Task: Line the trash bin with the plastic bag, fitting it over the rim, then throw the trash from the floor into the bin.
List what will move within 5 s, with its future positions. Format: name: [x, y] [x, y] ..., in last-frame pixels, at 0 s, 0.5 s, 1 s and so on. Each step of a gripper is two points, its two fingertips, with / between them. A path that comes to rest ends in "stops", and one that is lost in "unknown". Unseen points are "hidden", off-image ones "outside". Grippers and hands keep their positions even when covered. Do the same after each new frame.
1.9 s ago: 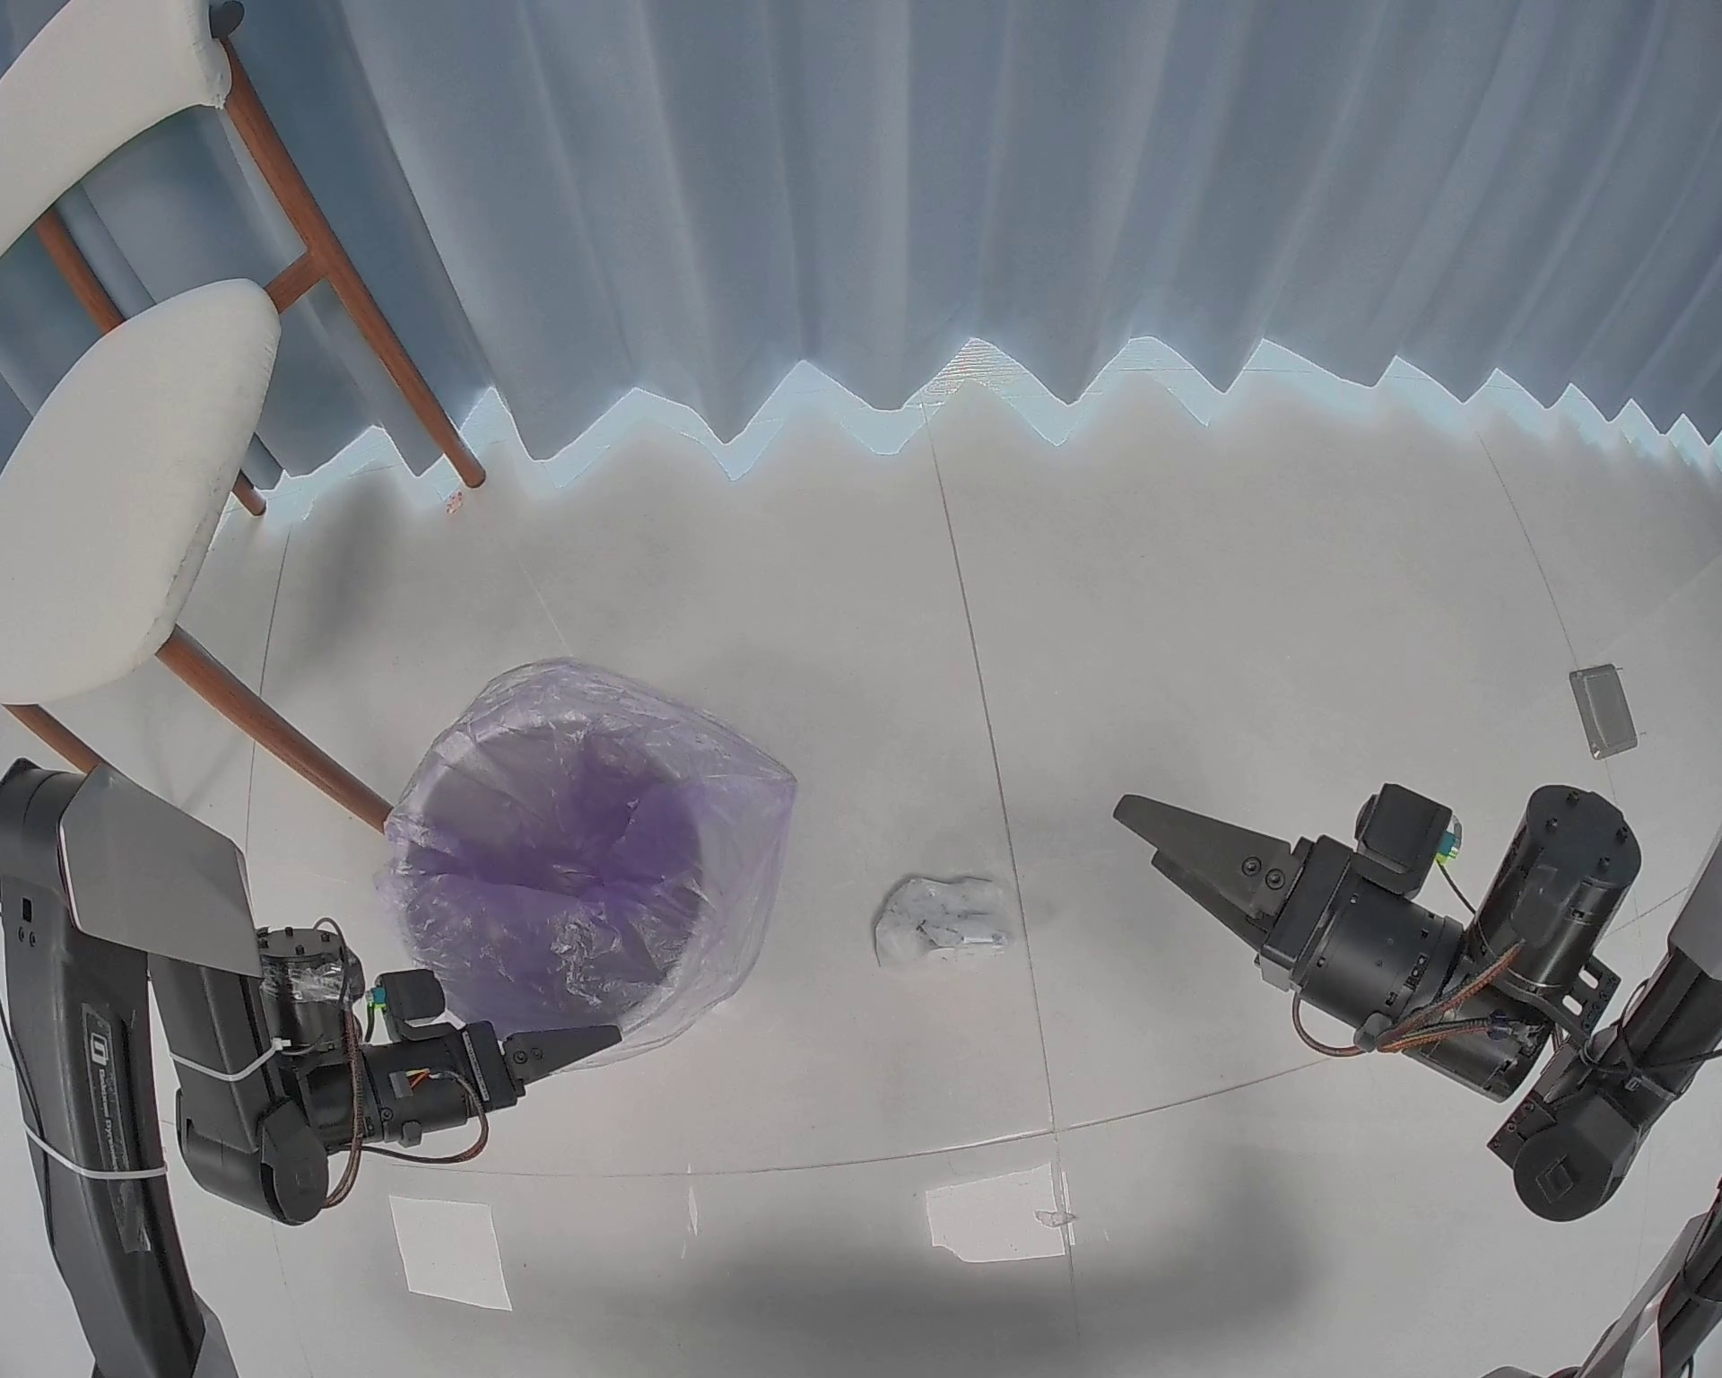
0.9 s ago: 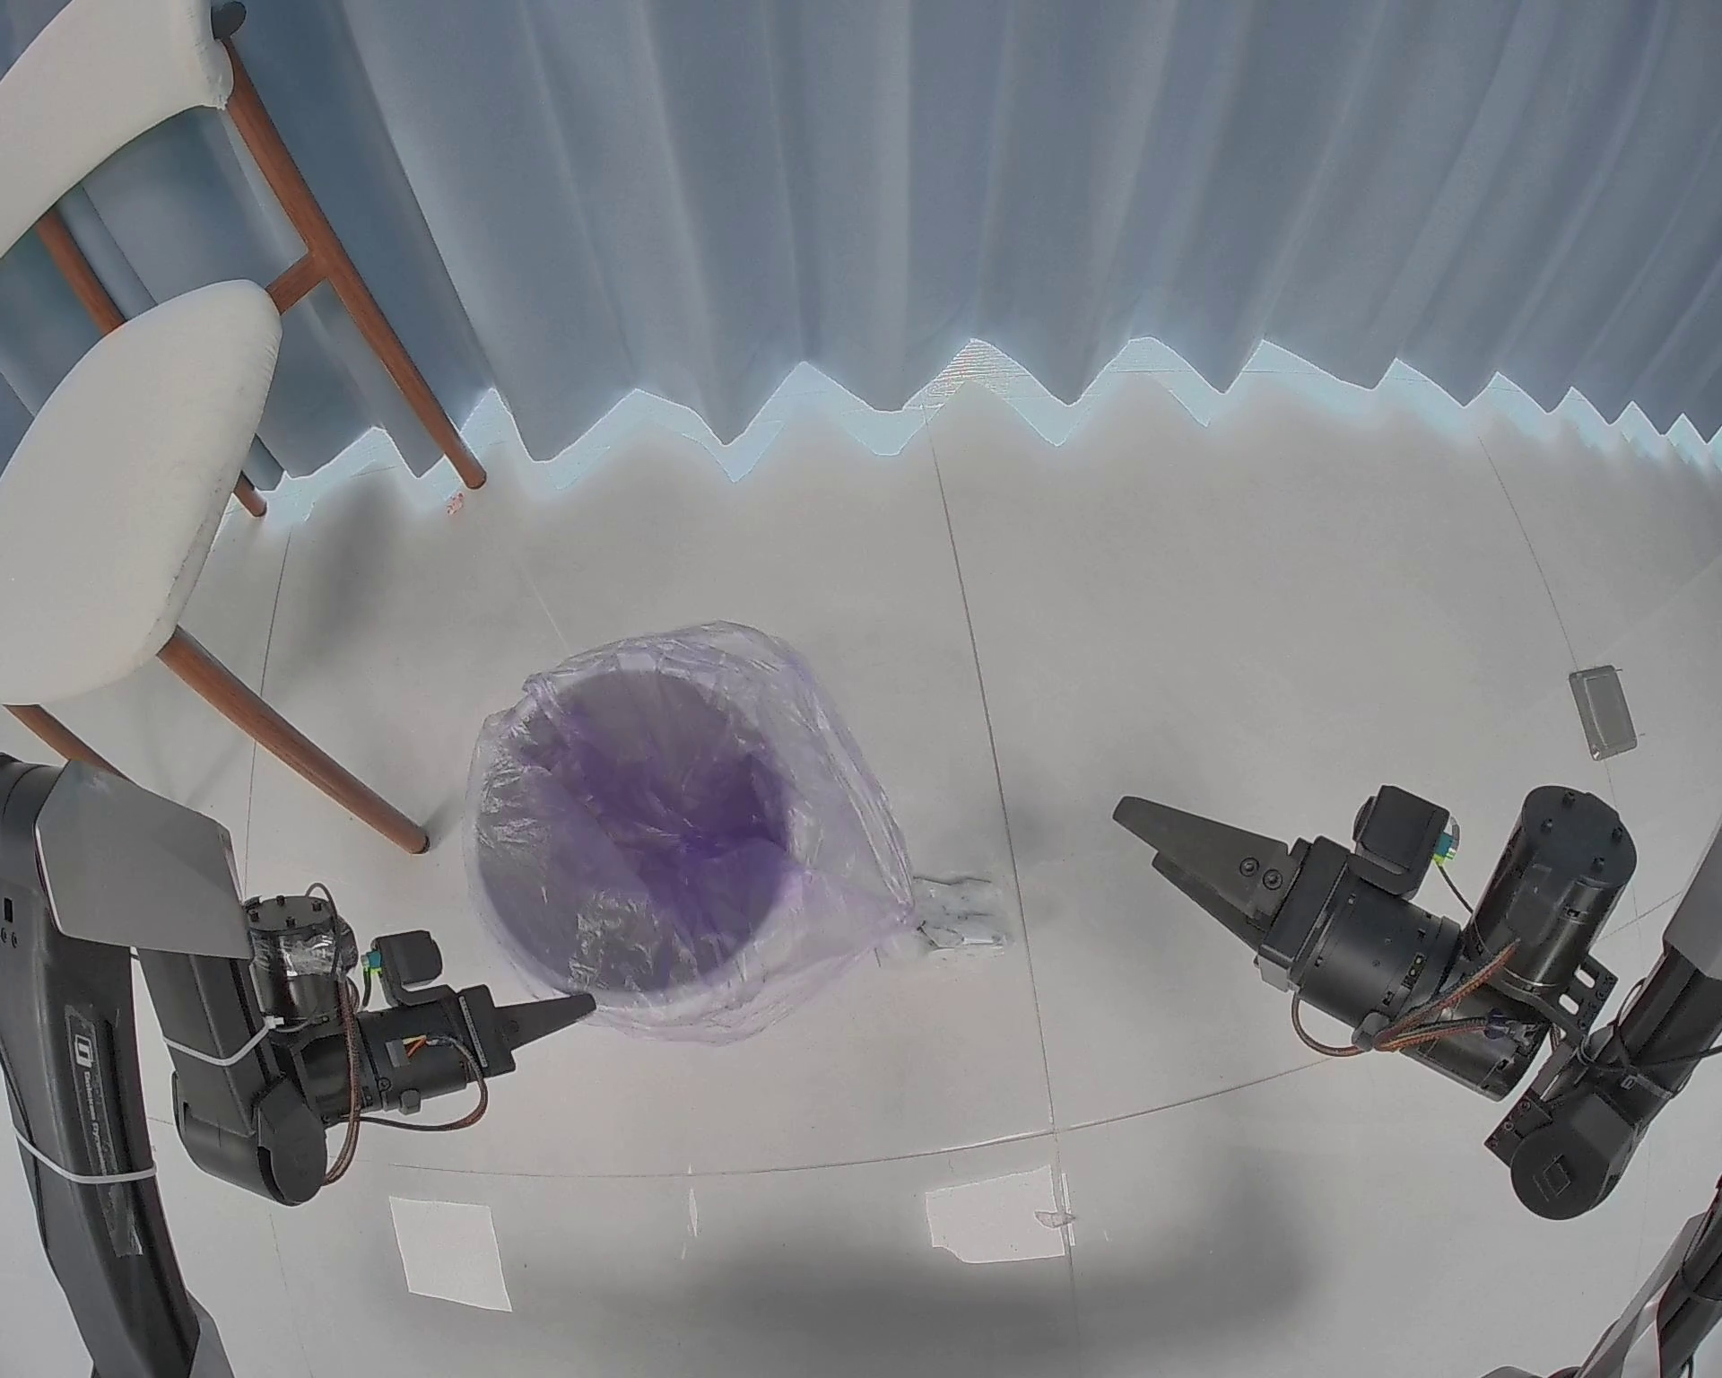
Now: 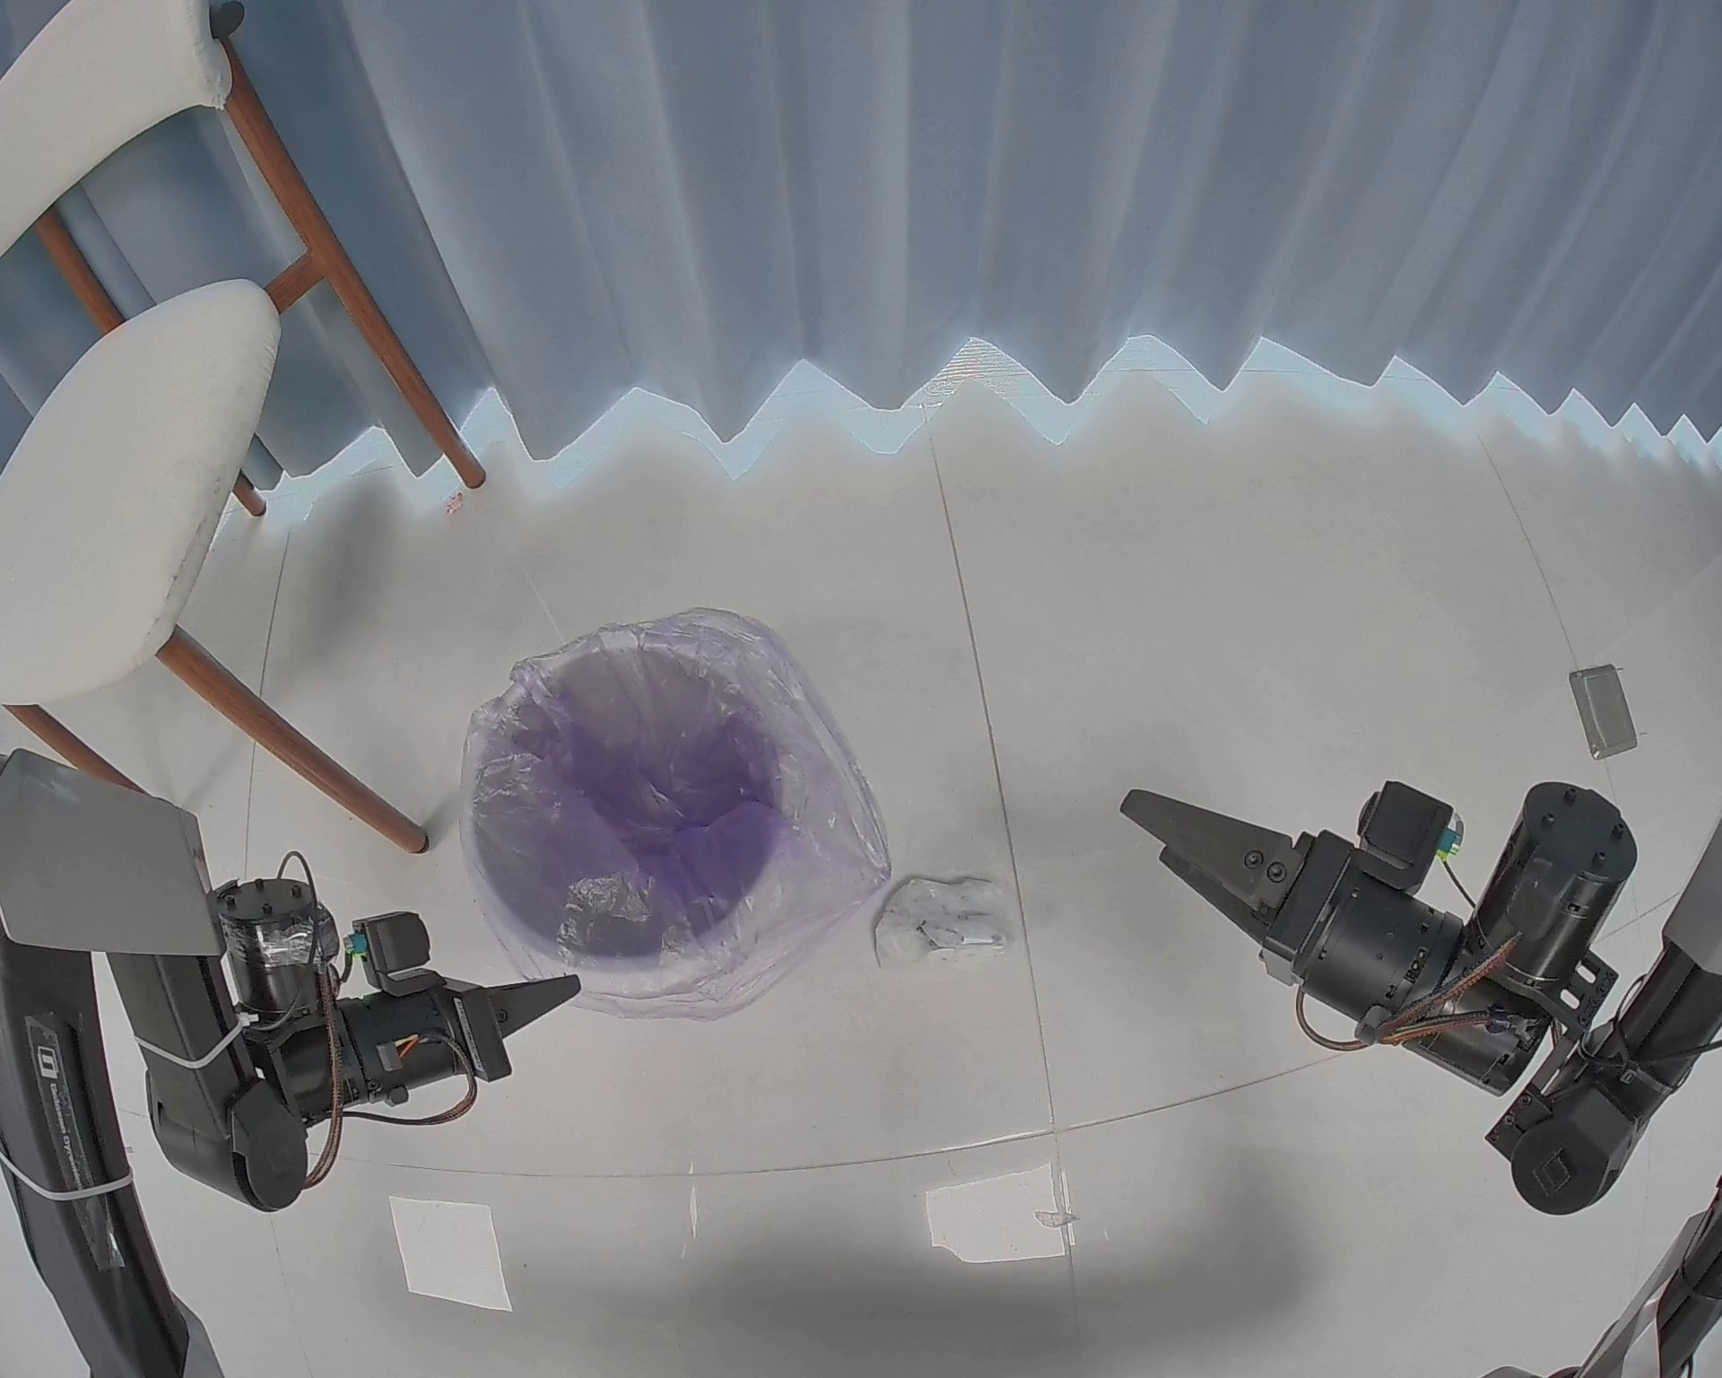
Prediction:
round trash bin: [630, 805] [630, 805] [630, 805] [630, 805] [630, 805] [630, 805] [630, 805] [630, 805] [630, 805] [655, 820] [682, 837]
purple plastic bag: [667, 813] [665, 823] [665, 836] [667, 833] [671, 830] [673, 830] [673, 831] [673, 832] [673, 832] [690, 847] [710, 864]
crumpled white trash: [942, 921] [942, 921] [942, 921] [942, 921] [942, 921] [942, 921] [942, 921] [942, 921] [942, 921] [960, 935] [979, 951]
robot's left gripper: [568, 986]/[572, 987] [551, 1011]/[556, 1011] [566, 1054]/[570, 1054] [581, 1030]/[585, 1029] [602, 1012]/[606, 1011] [550, 1020]/[620, 998] [474, 1000]/[557, 978] [471, 862]/[563, 876] [465, 604]/[545, 615] [403, 617]/[459, 637] [406, 599]/[453, 625]
robot's right gripper: [1134, 813]/[1171, 865] [1134, 815]/[1171, 866] [1135, 818]/[1171, 869] [1134, 824]/[1171, 874] [1132, 829]/[1171, 877] [1122, 847]/[1164, 893] [1125, 862]/[1172, 905] [1067, 926]/[1130, 952] [950, 867]/[953, 868] [916, 887]/[920, 888] [932, 907]/[936, 908]

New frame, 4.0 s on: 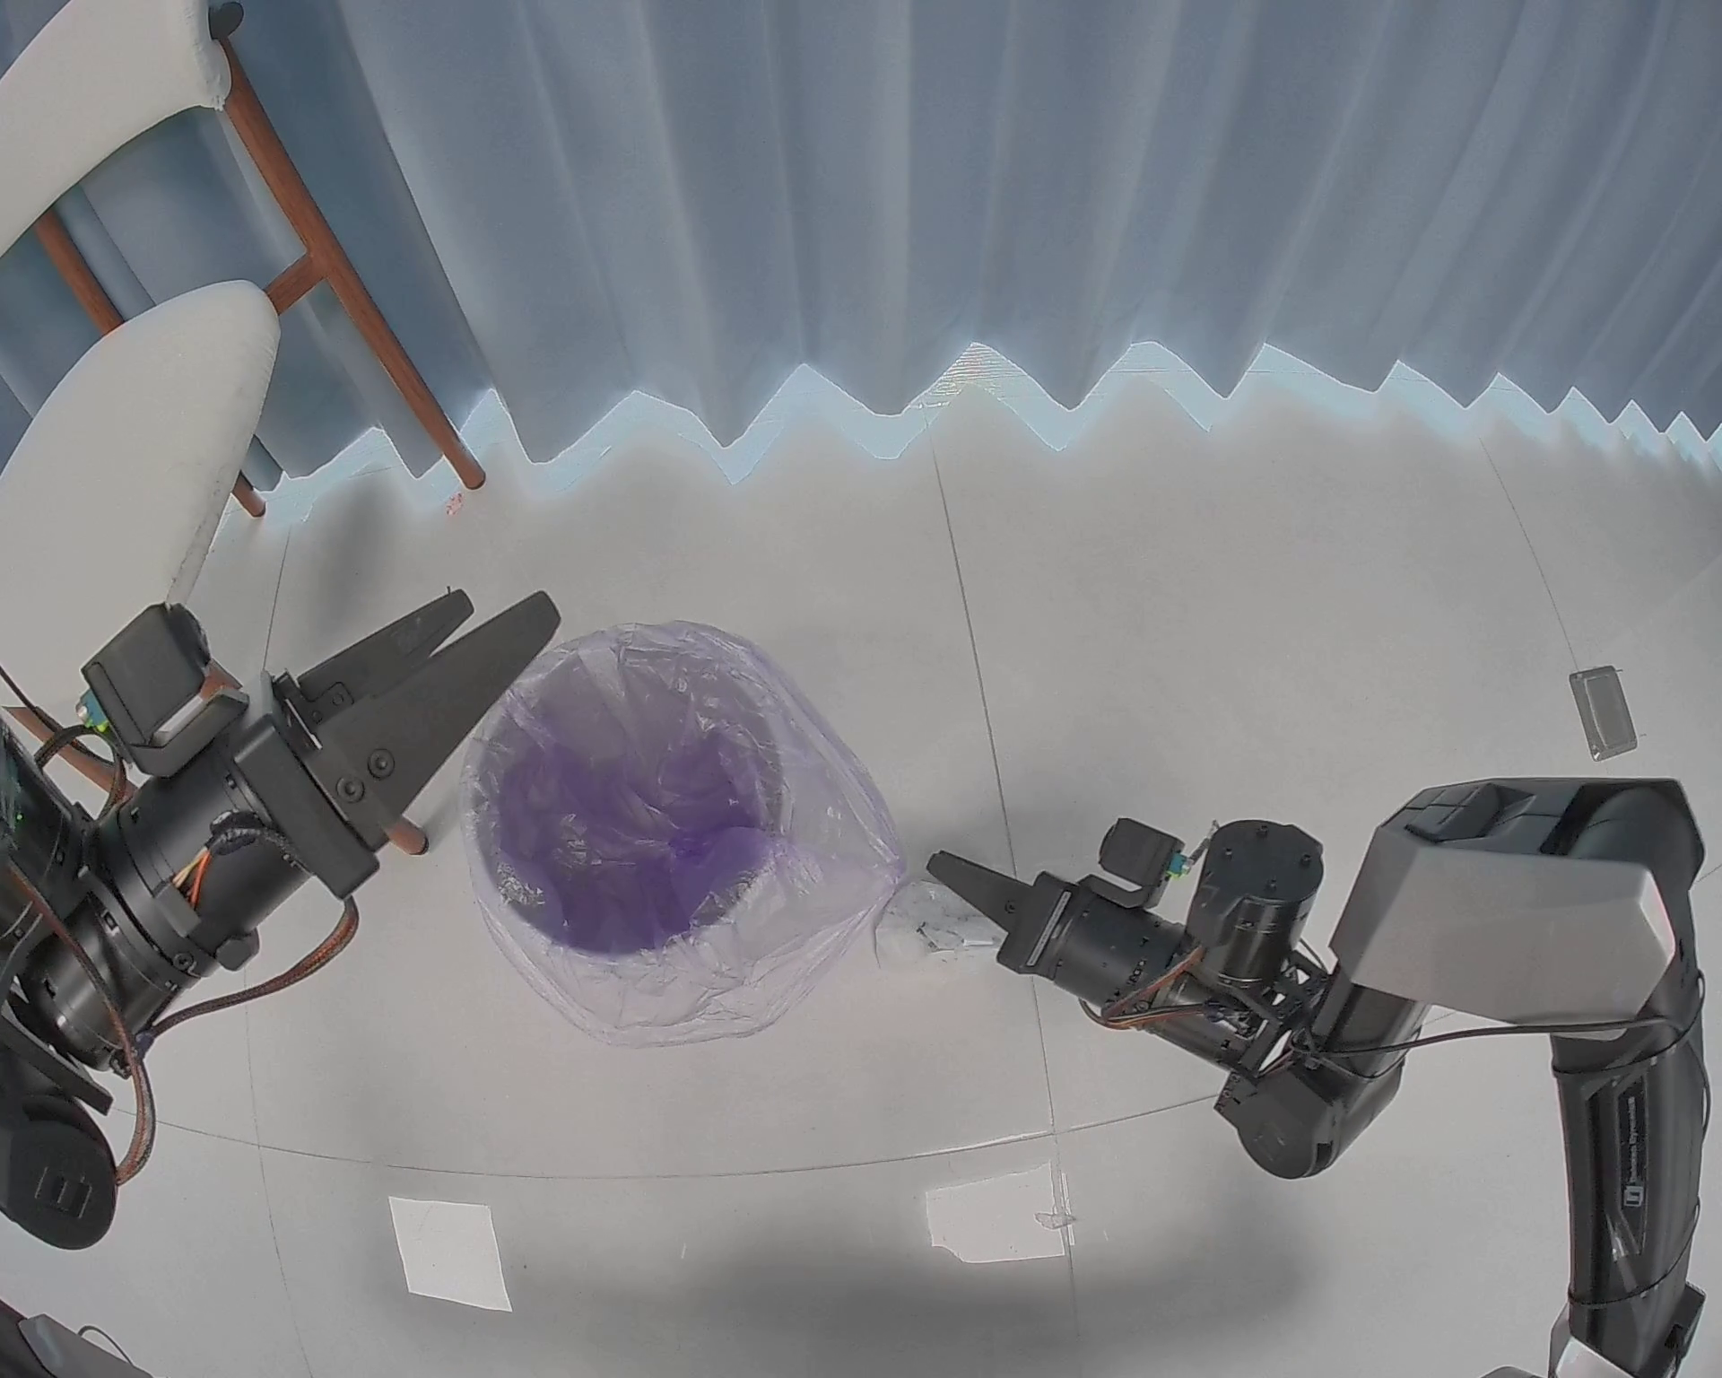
round trash bin: [630, 805] [656, 822] [683, 838] [694, 845] [694, 845] [675, 845] [562, 845] [541, 845] stops
purple plastic bag: [673, 832] [692, 848] [711, 865] [719, 872] [727, 872] [710, 872] [603, 872] [584, 872] stops
crumpled white trash: [942, 921] [961, 936] [980, 952] [987, 958] [987, 958] [974, 956] [887, 959] [872, 961] stops
robot's left gripper: [461, 603]/[539, 615] [401, 613]/[455, 633] [407, 599]/[453, 626] [413, 583]/[458, 594] [430, 590]/[474, 590] [445, 597]/[492, 589] [424, 599]/[476, 586] [417, 608]/[472, 596] [426, 620]/[484, 609] stops
robot's right gripper: [941, 869]/[945, 870] [916, 887]/[920, 888] [931, 911]/[936, 912] [890, 914]/[894, 914] [973, 910]/[977, 911] [1008, 883]/[1012, 885] [948, 906]/[1003, 923] [883, 914]/[972, 945] [848, 931]/[938, 970] [852, 942]/[950, 970] [859, 973]/[960, 948]

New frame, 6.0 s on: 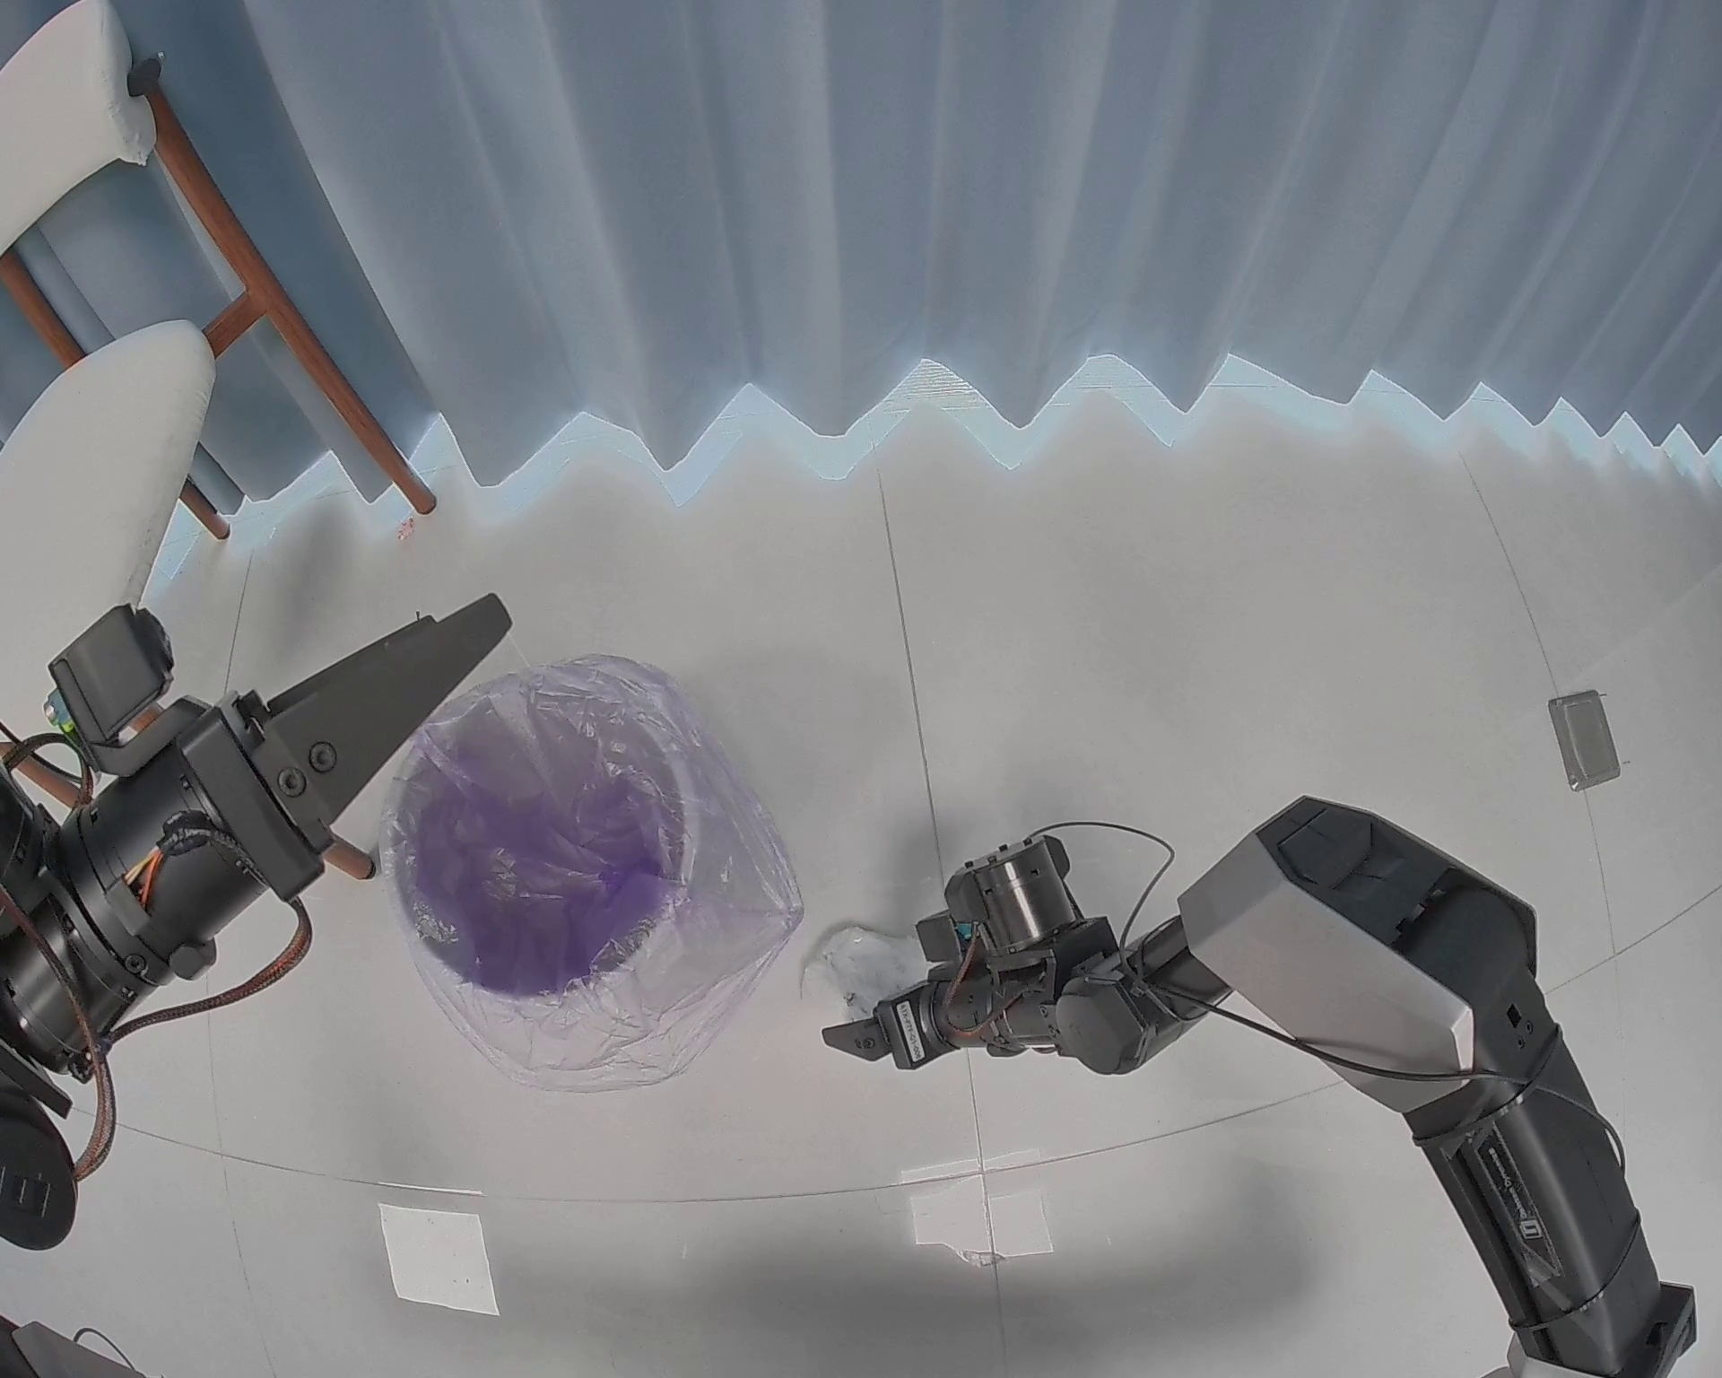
round trash bin: [541, 845] [541, 845] [541, 845] [541, 845] [541, 845] [541, 845] [541, 845] [541, 845] [542, 841] [543, 833] [588, 831]
purple plastic bag: [584, 872] [584, 872] [584, 872] [584, 872] [584, 872] [584, 872] [584, 872] [584, 872] [585, 868] [586, 862] [627, 860]
crumpled white trash: [872, 966] [873, 962] [876, 961] [877, 957] [877, 956] [877, 956] [877, 954] [877, 940] [886, 875] [901, 782] [891, 747]
robot's left gripper: [429, 626]/[489, 616] [434, 631]/[492, 626] [434, 631]/[491, 626] [439, 639]/[497, 637] [441, 642]/[499, 642] [444, 649]/[502, 653] [442, 644]/[499, 647] [441, 641]/[499, 642] [442, 644]/[499, 647] [448, 650]/[506, 652] [437, 651]/[470, 647]
robot's right gripper: [834, 1038]/[926, 994] [852, 997]/[944, 950] [861, 972]/[954, 920] [878, 1016]/[948, 933] [867, 1027]/[931, 936] [873, 1016]/[939, 928] [879, 1020]/[943, 935] [908, 975]/[913, 970] [936, 924]/[943, 920] [1001, 826]/[1009, 824] [933, 820]/[940, 818]

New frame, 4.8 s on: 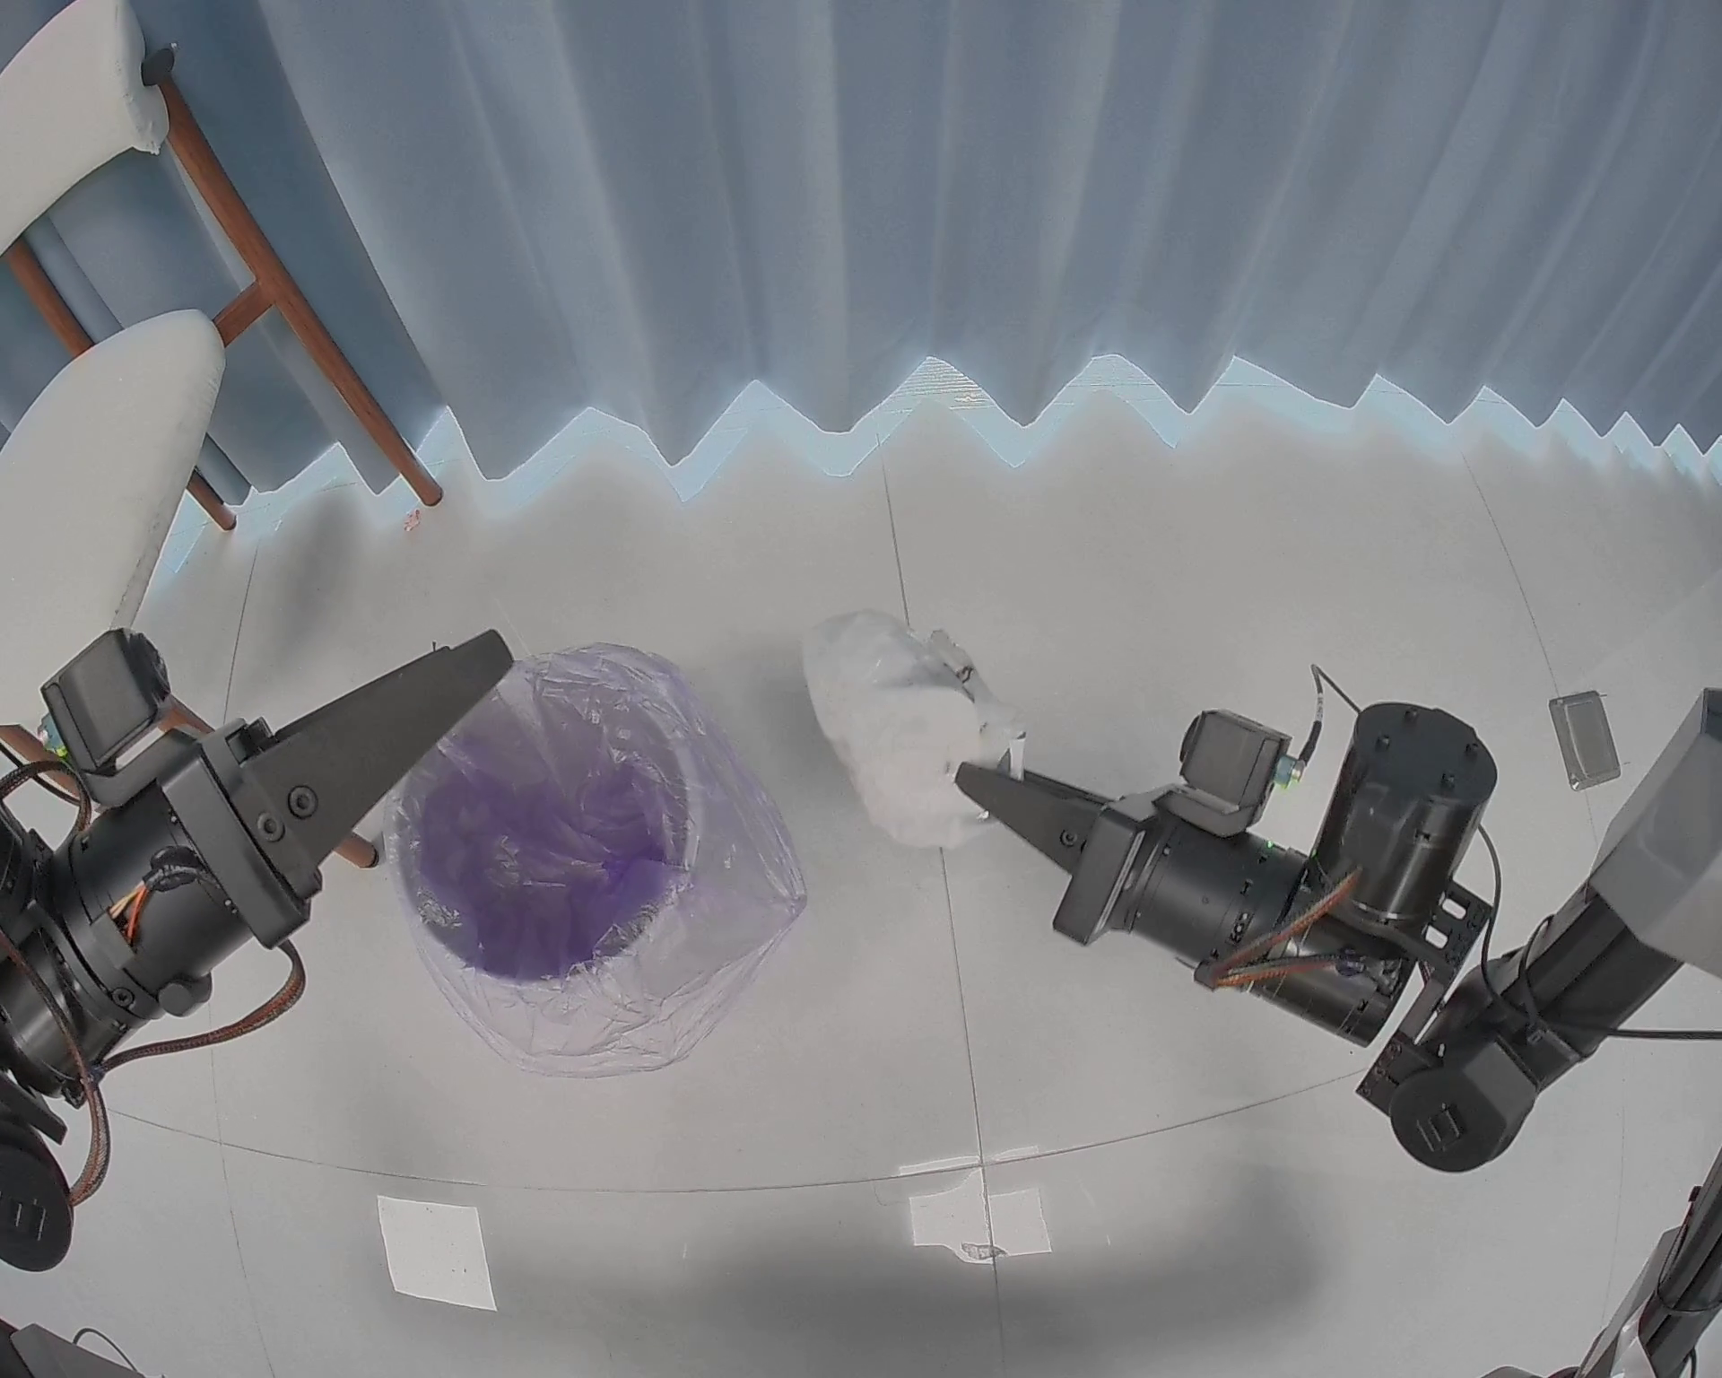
round trash bin: [543, 829] [654, 833] [764, 837] [811, 859] stops
purple plastic bag: [587, 858] [689, 863] [791, 867] [834, 885] stops
crumpled white trash: [909, 727] [862, 778] [815, 829] [849, 827] [836, 839] [831, 913] [831, 931] stops
robot's left gripper: [446, 657]/[489, 653] [433, 651]/[462, 649] [440, 652]/[469, 654] [448, 662]/[479, 669] [465, 681]/[500, 693] [466, 681]/[502, 693] [455, 673]/[514, 720] [286, 670]/[357, 725] [111, 875]/[166, 956] [123, 1115]/[225, 1200] [95, 1152]/[218, 1221]
robot's right gripper: [973, 784]/[980, 782] [892, 867]/[900, 865] [873, 887]/[880, 884] [900, 871]/[908, 868] [882, 893]/[889, 891] [833, 905]/[931, 871] [914, 780]/[1021, 762] [1363, 666]/[1446, 675] [1627, 808]/[1697, 800] [1634, 1103]/[1714, 1043] [1627, 1147]/[1715, 1098]

